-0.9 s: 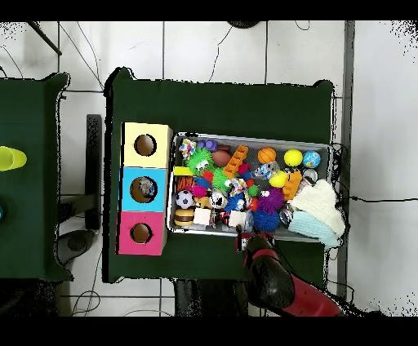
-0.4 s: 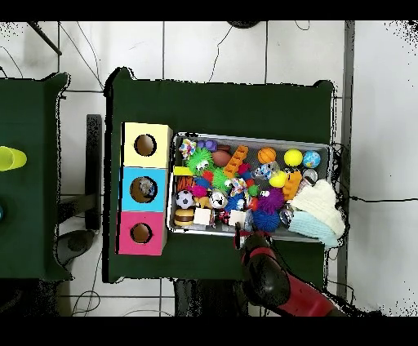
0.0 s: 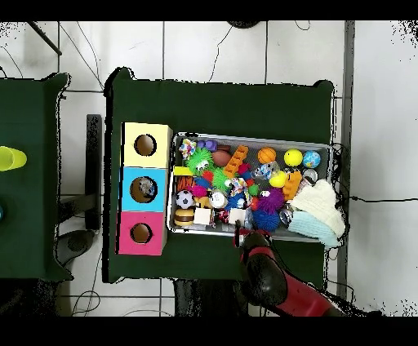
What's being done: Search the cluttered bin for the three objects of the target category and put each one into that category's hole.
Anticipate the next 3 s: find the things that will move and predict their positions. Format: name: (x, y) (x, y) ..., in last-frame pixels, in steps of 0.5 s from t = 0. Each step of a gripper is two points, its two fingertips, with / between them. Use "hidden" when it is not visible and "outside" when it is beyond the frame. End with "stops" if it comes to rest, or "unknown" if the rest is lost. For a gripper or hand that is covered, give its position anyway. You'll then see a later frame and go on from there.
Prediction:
gripper: (242, 221)/(255, 221) (242, 221)/(254, 221) (252, 218)/(255, 218) (251, 218)/(254, 218) (259, 215)/(262, 215) (270, 214)/(273, 214) (280, 210)/(283, 211)

